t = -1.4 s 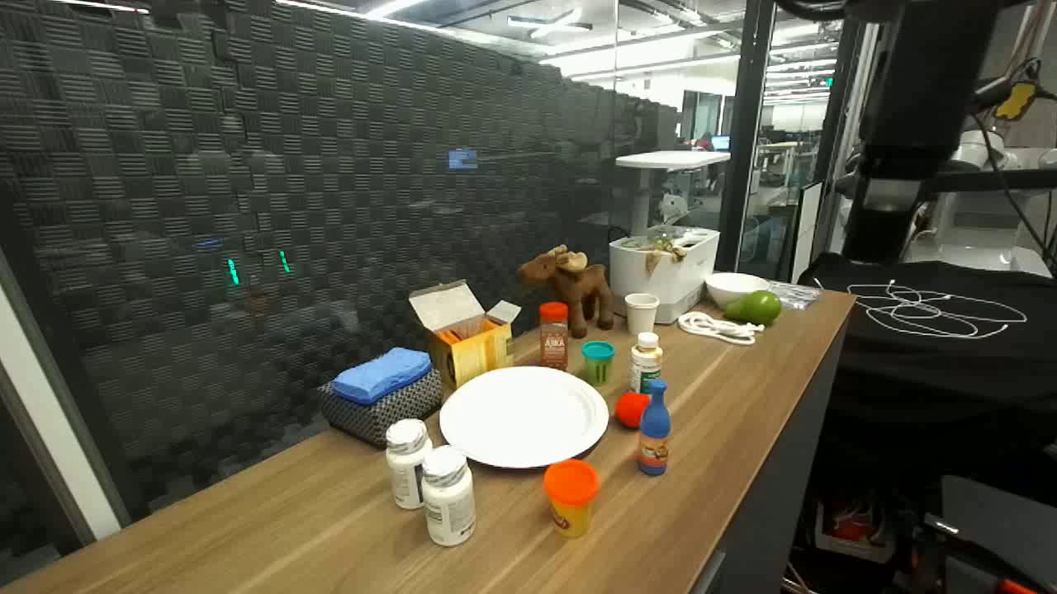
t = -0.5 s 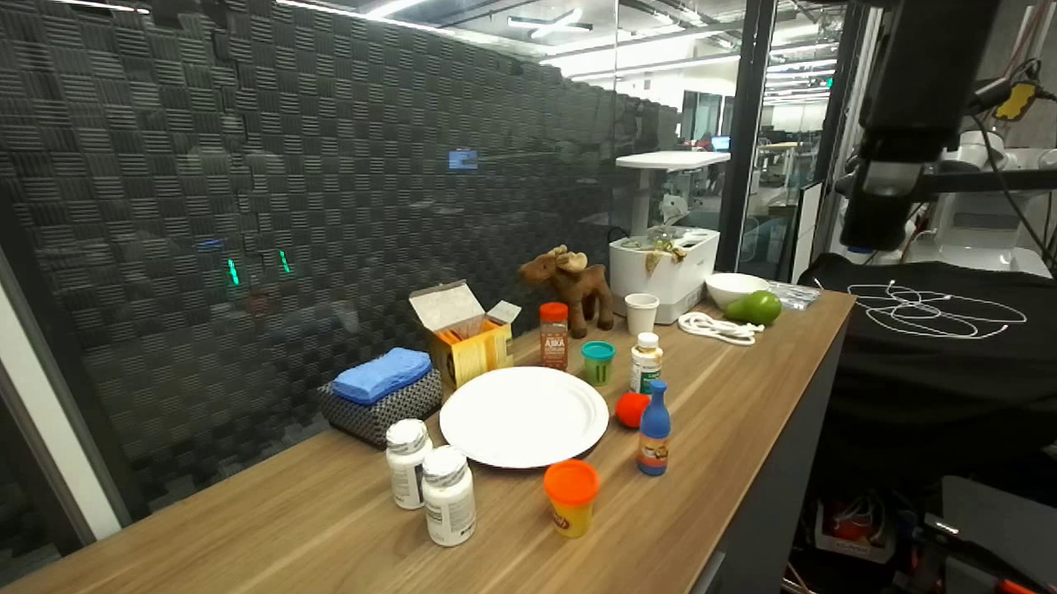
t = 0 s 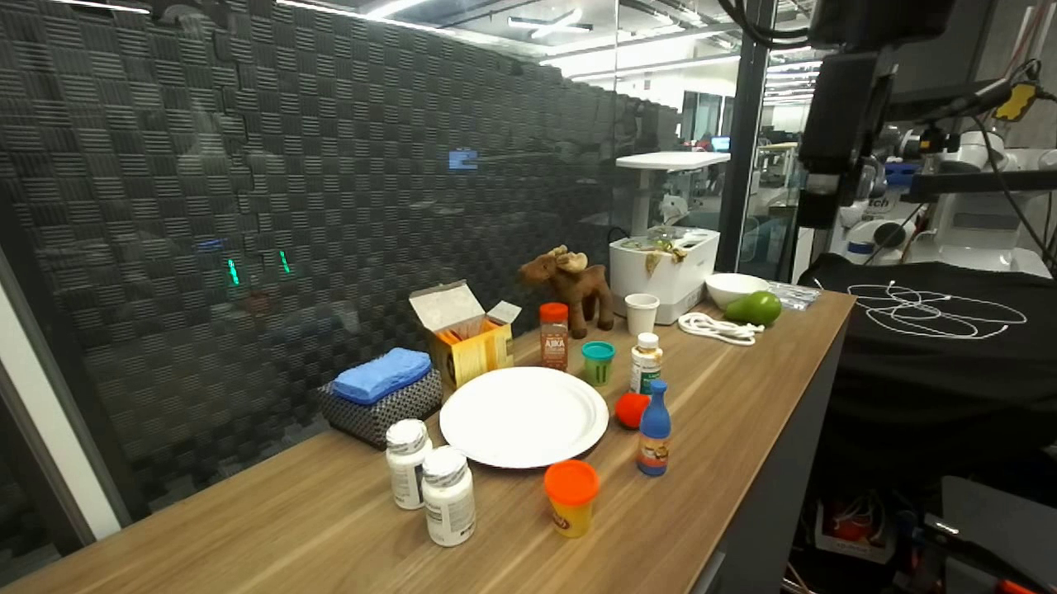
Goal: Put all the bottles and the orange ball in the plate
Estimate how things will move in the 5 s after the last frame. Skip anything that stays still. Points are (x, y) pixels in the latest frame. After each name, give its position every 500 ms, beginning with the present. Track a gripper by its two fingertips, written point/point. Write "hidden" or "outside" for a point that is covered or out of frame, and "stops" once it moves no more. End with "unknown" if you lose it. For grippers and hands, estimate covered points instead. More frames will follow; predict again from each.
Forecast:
gripper: (833, 203)/(812, 225) (737, 221)/(706, 238) (642, 248)/(607, 266) (601, 275)/(564, 291) (594, 289)/(558, 306) (594, 289)/(558, 306) (600, 297)/(564, 314) (600, 306)/(566, 323) (577, 308)/(544, 324) (560, 324)/(542, 333) (548, 317)/(529, 329)

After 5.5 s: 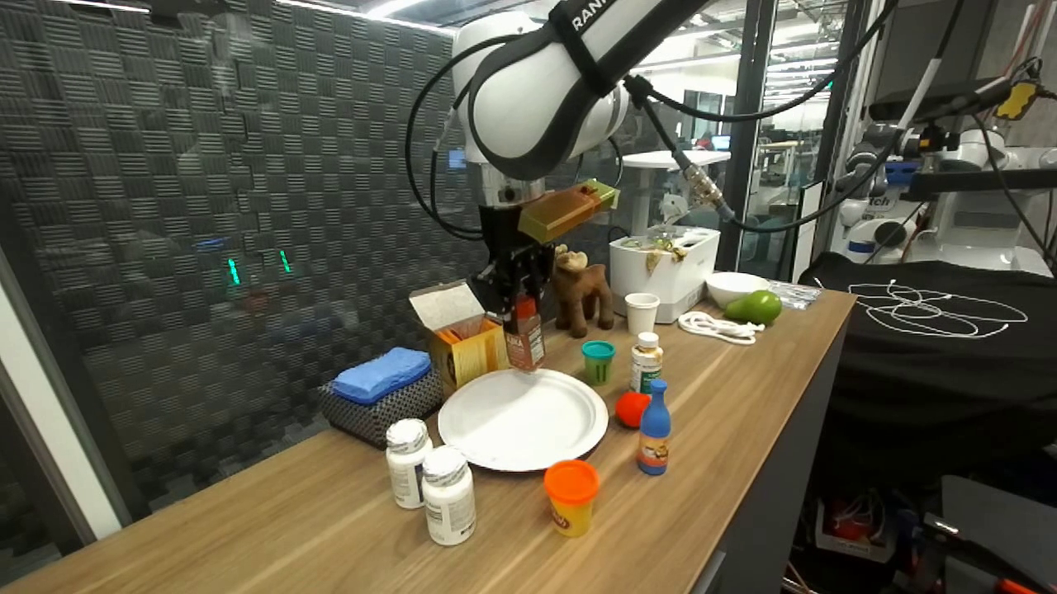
spice bottle with red cap: (524, 333) (527, 352) (503, 366) (494, 376) stops
white paper plate: (522, 419) (520, 393) (518, 410) stops
gripper: (535, 317)/(514, 332) (538, 338)/(519, 352) (513, 345)/(494, 359) (505, 358)/(486, 373) (516, 353)/(484, 377) (548, 340)/(510, 366) (611, 325)/(575, 350) (635, 340)/(601, 365) (624, 341)/(591, 365) (608, 349)/(586, 365) (608, 347)/(589, 361)

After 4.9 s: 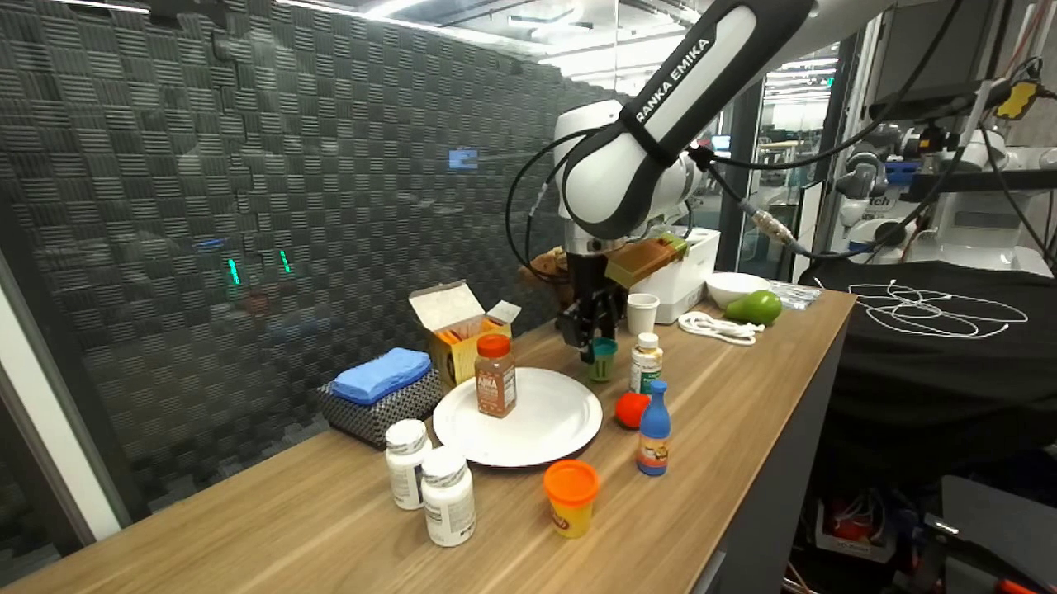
green tub with teal lid: (601, 360) (567, 335) (551, 354) (538, 370) (530, 378) stops
gripper: (608, 350)/(590, 364) (577, 324)/(557, 338) (546, 356)/(532, 374) (539, 354)/(532, 373) (526, 369)/(525, 388) (522, 364)/(523, 391) (522, 344)/(522, 376) (535, 297)/(523, 330) (497, 306)/(456, 330) (453, 370)/(382, 392) (436, 409)/(358, 432)

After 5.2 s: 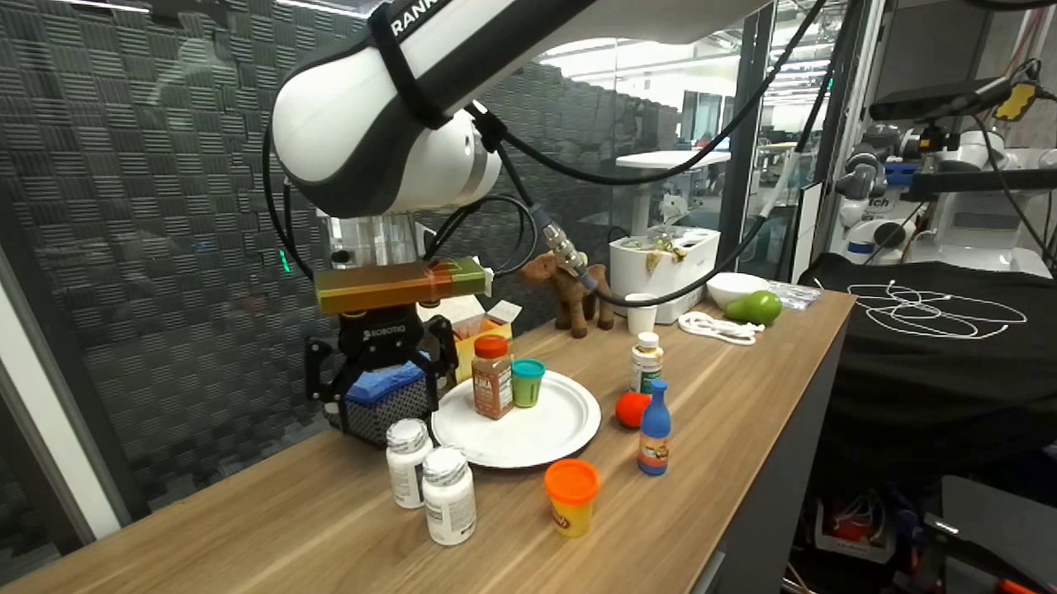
white pill bottle with purple label: (410, 464) (410, 464) (410, 464) (410, 464) (421, 443) (437, 413) (451, 392) (459, 395) (466, 397) stops
gripper: (432, 408)/(352, 430) (433, 411)/(351, 432) (431, 422)/(346, 447) (433, 435)/(360, 458) (436, 430)/(396, 442) (442, 398)/(404, 408) (478, 370)/(443, 378) (501, 383)/(468, 389) (484, 379)/(452, 382) (486, 384)/(451, 388) (493, 371)/(421, 382)

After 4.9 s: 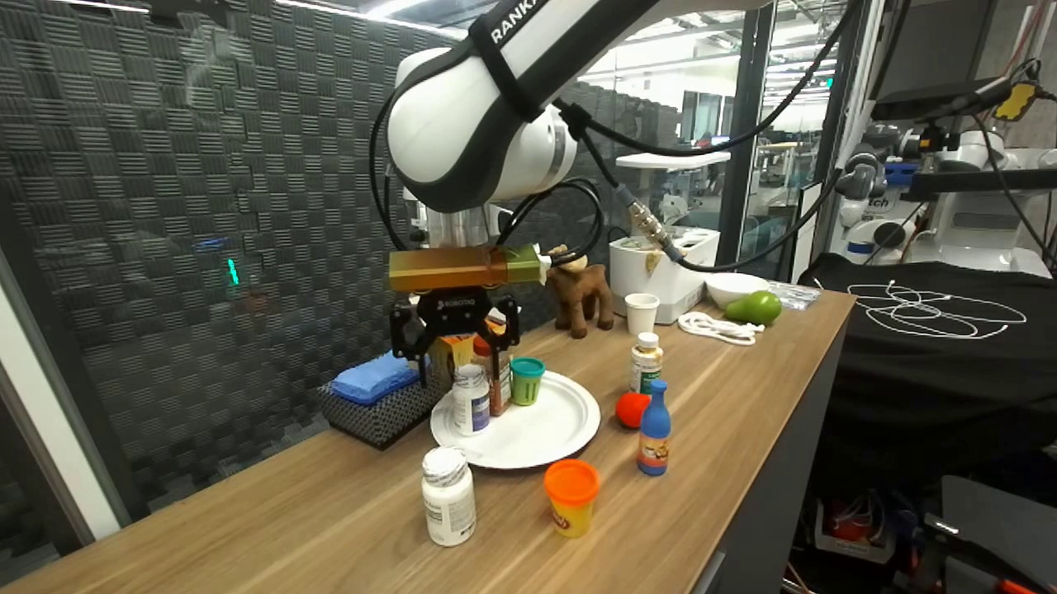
white pill bottle: (448, 497) (448, 497) (448, 497) (448, 497) (448, 497) (461, 469) (480, 431) (499, 397) (524, 406) (520, 413) (510, 414)
gripper: (493, 377)/(430, 386) (471, 368)/(391, 389) (463, 409)/(379, 444) (478, 438)/(397, 481) (477, 452)/(410, 491) (462, 458)/(424, 480) (470, 394)/(431, 409) (521, 371)/(486, 383) (541, 383)/(509, 393) (538, 391)/(507, 402) (525, 393)/(495, 403)

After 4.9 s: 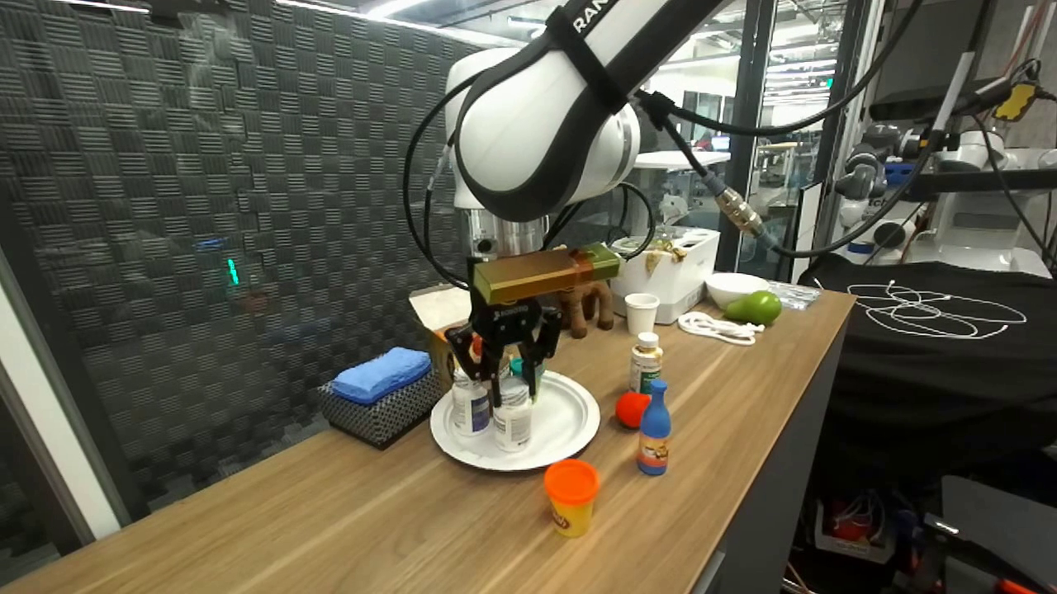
yellow Play-Doh tub with orange lid: (571, 498) (571, 498) (571, 498) (571, 498) (571, 498) (571, 498) (572, 498) (575, 486) (570, 434) (576, 395) (576, 384)
gripper: (528, 393)/(498, 404) (512, 393)/(481, 404) (526, 390)/(469, 413) (545, 397)/(479, 423) (569, 448)/(499, 484) (595, 474)/(520, 512) (613, 475)/(540, 509) (603, 486)/(558, 506) (592, 445)/(547, 460) (602, 384)/(562, 393) (598, 375)/(565, 388)

